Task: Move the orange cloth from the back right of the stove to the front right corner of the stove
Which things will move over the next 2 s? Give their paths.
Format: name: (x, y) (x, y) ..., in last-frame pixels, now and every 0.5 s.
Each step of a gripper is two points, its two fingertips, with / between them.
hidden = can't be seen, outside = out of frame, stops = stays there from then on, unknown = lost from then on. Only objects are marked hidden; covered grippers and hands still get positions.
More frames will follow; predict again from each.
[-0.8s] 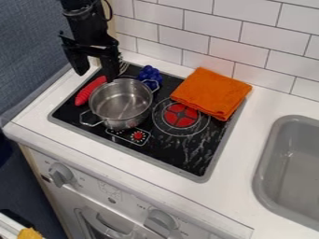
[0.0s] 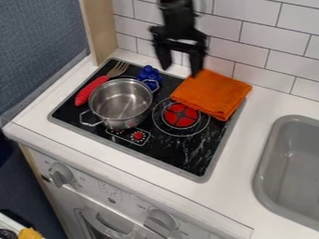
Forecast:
orange cloth: (211, 93) (211, 96) (207, 110) (202, 126) (193, 147)
black robot gripper: (166, 68)/(195, 76) (193, 90)/(220, 101) (188, 104)/(215, 119) (182, 120)/(208, 139) (171, 148)/(199, 170)

